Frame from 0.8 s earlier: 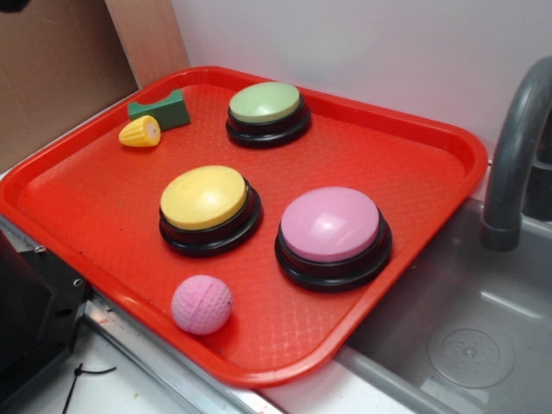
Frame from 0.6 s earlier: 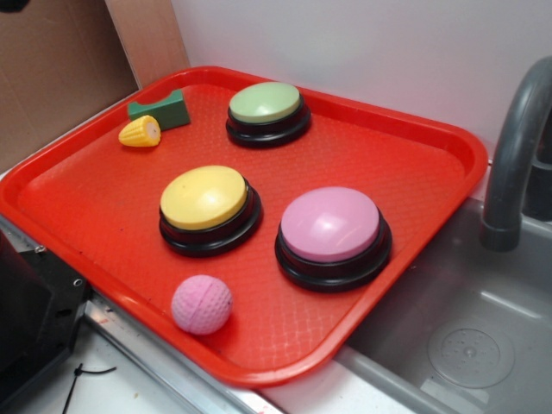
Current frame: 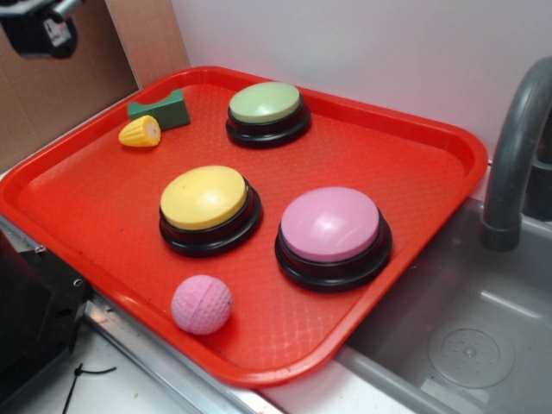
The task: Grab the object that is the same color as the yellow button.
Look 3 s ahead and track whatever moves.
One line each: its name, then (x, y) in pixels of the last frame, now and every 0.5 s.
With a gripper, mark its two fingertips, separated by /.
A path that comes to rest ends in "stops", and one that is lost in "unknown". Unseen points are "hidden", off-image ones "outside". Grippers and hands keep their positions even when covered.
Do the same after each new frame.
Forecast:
robot's right gripper: outside/(54, 49) (37, 106)/(109, 90) (100, 139)/(159, 119) (128, 144)/(183, 126) (123, 145)/(177, 127) (123, 144)/(169, 128) (124, 144)/(171, 128)

